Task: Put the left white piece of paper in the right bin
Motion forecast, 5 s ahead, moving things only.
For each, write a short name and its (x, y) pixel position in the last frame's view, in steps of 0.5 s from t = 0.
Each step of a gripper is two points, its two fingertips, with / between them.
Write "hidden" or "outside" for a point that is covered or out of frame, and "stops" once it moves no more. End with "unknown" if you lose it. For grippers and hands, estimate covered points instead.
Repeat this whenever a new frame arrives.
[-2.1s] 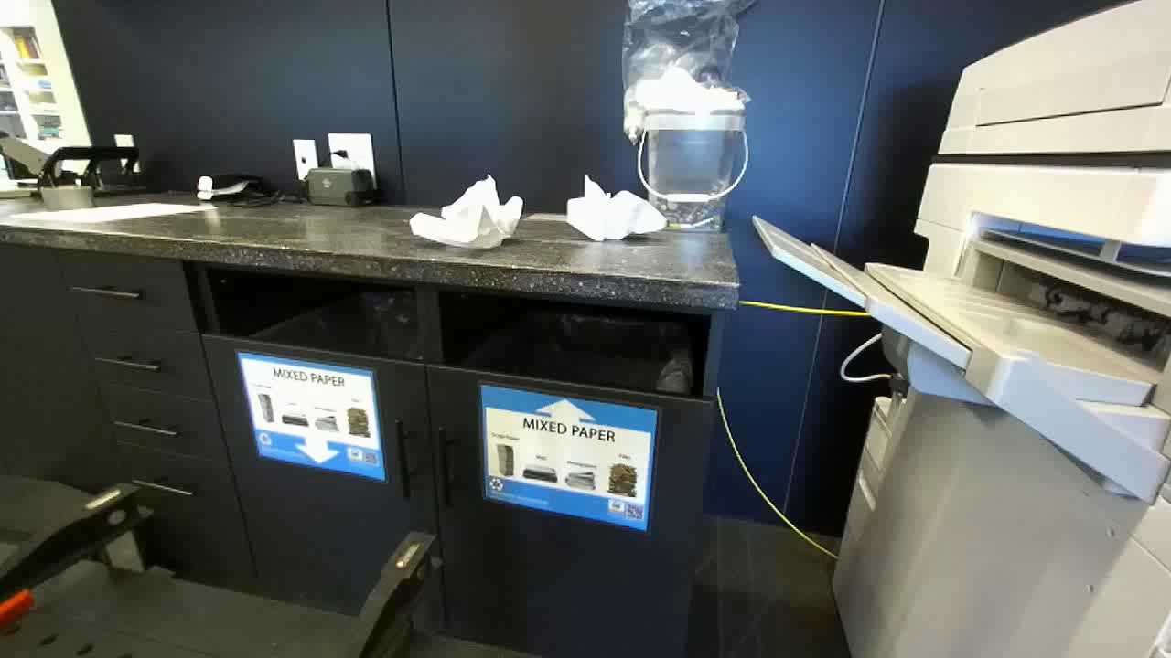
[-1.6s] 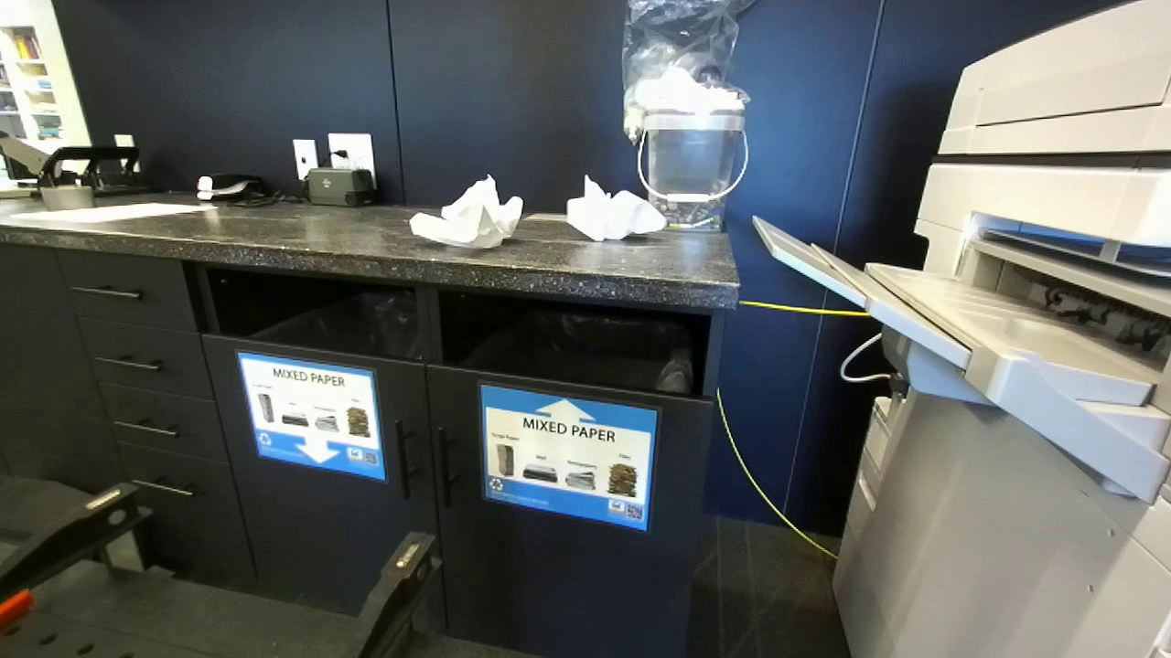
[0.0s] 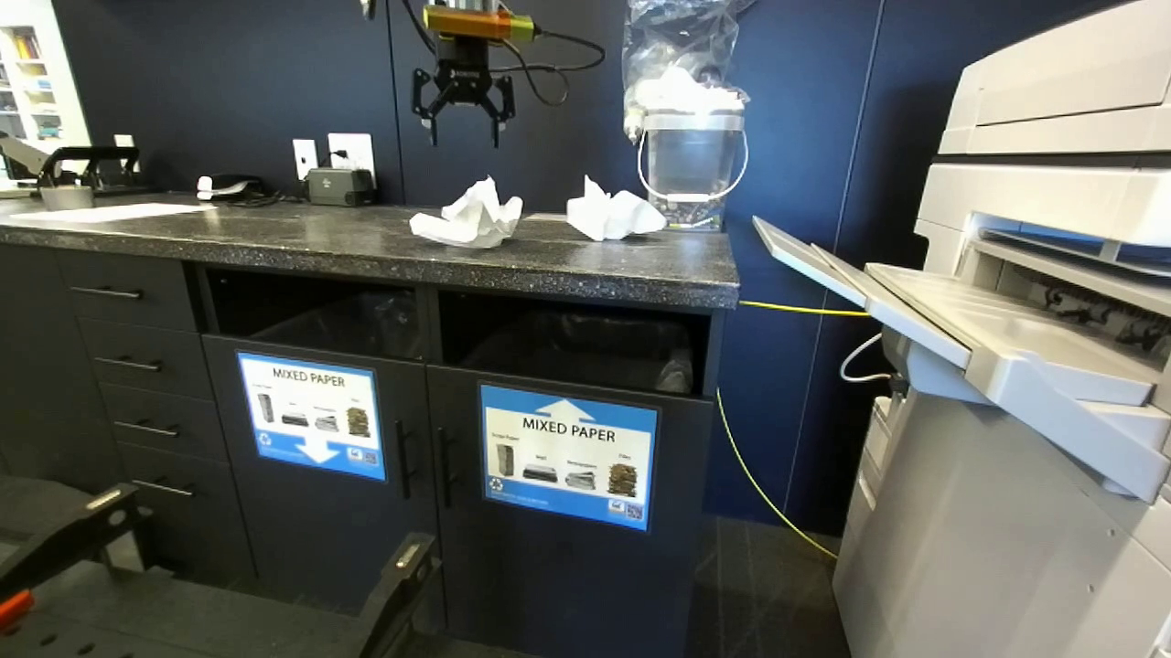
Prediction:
crumpled white paper: (468, 218) (470, 219) (462, 219) (453, 219) (443, 219) (449, 219) (456, 219) (457, 222) (461, 223) (457, 228) (444, 233)
gripper: (495, 146)/(440, 146) (497, 187)/(444, 186) (510, 194)/(457, 195) (507, 215)/(456, 215) (508, 229)/(458, 228) (504, 232)/(466, 232) (492, 233)/(482, 233) (490, 235)/(488, 235) (495, 239)/(493, 239) (492, 241)/(491, 241) (480, 247)/(479, 247)

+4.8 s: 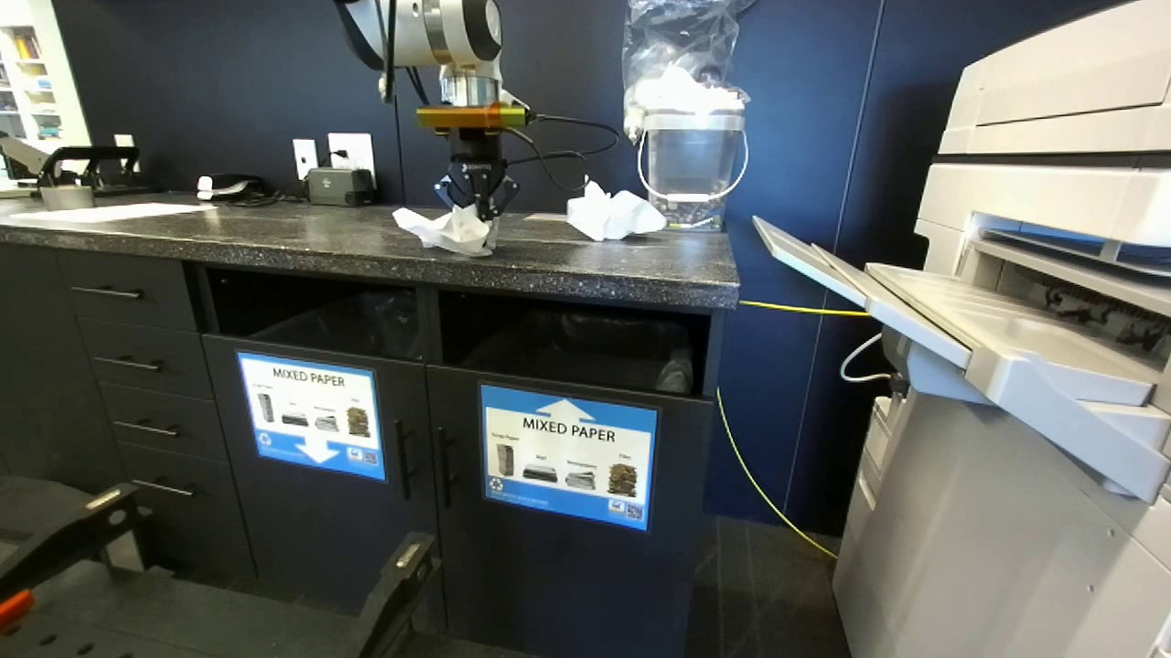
crumpled white paper: (450, 230) (433, 241) (390, 296) (355, 389) (419, 376) (457, 339) (458, 355) (499, 358) (531, 366) hidden hidden
gripper: (485, 245)/(484, 245) (471, 252)/(469, 252) (435, 307)/(434, 307) (384, 406)/(382, 406) (486, 369)/(484, 369) (506, 318)/(504, 318) (503, 347)/(502, 347) (540, 349)/(539, 349) (570, 362)/(568, 362) (585, 356)/(584, 356) (588, 348)/(587, 348)

